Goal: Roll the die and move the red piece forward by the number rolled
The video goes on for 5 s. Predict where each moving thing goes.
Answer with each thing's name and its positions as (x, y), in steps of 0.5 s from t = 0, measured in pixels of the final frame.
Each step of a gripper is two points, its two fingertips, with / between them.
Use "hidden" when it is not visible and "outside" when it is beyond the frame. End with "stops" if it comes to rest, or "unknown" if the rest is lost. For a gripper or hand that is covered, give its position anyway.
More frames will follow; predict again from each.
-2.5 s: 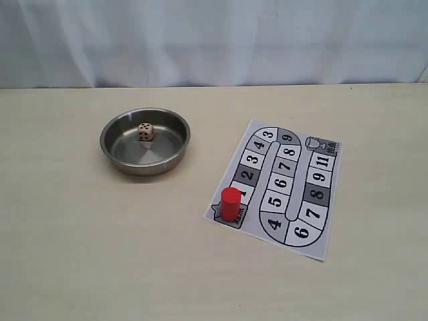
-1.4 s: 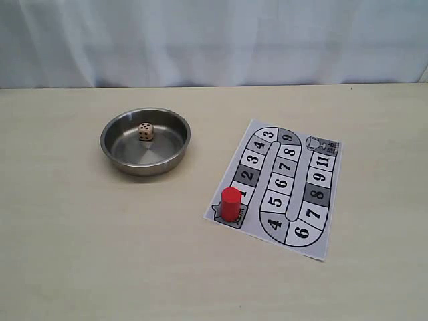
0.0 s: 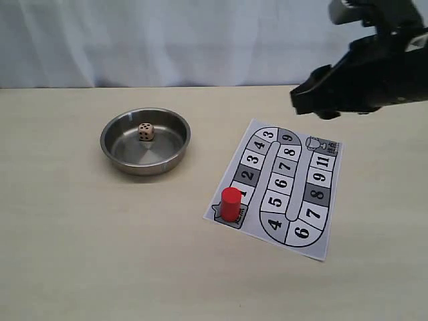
robot's right gripper: (291, 100)/(320, 90) (183, 116)/(215, 105) (135, 128)/(167, 119) (116, 119)/(148, 113) (123, 122)/(153, 116) (123, 124)/(152, 119) (118, 121)/(148, 118) (128, 128)/(158, 124) (128, 132)/(156, 128) (127, 131)/(155, 126) (133, 132)/(150, 129)

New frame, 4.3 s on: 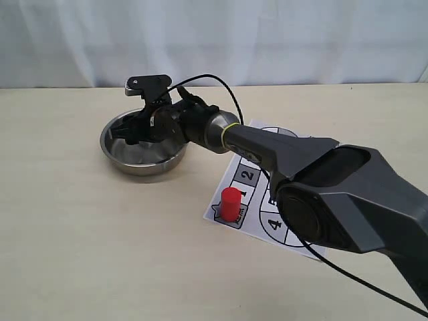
wooden die: hidden hidden hidden hidden (153, 132) (194, 137) (304, 127) hidden (340, 176) (351, 191) (357, 201)
robot's right gripper: (127, 130)/(155, 126) (133, 133)/(151, 130) (135, 132)/(153, 129) (132, 127)/(151, 123) (142, 136)/(160, 130) (176, 142)/(194, 135) (326, 126)/(346, 125) (359, 129)/(379, 128) (265, 131)/(300, 124) (281, 125)/(316, 122) (329, 140)/(333, 139)

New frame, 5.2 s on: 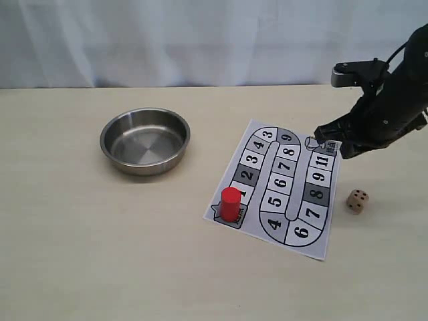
red cylinder game piece: (231, 204) (231, 204) (231, 204) (231, 204) (231, 204) (231, 204) (231, 204) (231, 204) (230, 205) (228, 199) (230, 187)
robot's right gripper: (344, 152)/(346, 152) (376, 200)/(379, 200) (372, 216)/(375, 216) (370, 223)/(373, 223) (370, 222)/(373, 222) (302, 177)/(313, 173) (223, 180)/(257, 168) (204, 202)/(235, 184) (209, 211)/(235, 193) (215, 210)/(232, 197) (228, 177)/(246, 167)

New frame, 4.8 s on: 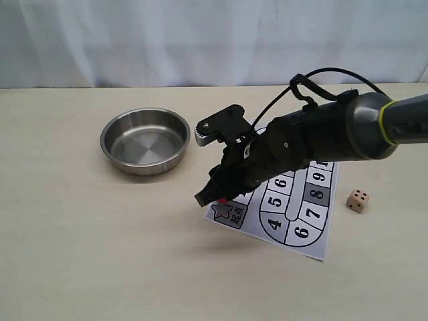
red cylinder game piece: (226, 189) (235, 184) (241, 177) (245, 168) hidden hidden (258, 149) (258, 140) (259, 136) stops
robot's right gripper: (214, 190)/(231, 178) (230, 182)/(248, 172) (226, 170)/(243, 161) (234, 167)/(252, 159) (235, 157)/(253, 149) (252, 134)/(270, 130) (249, 145)/(267, 141) (241, 117)/(259, 114) (251, 133)/(269, 131) (249, 136)/(271, 135) (245, 131)/(275, 131)

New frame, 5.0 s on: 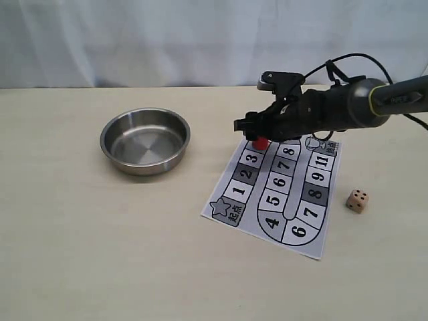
robot's right gripper: (245, 131)/(275, 131) (248, 102)/(280, 102) (277, 95)/(280, 95) (351, 109)/(353, 109) (372, 125)/(375, 125) outside outside outside outside outside outside

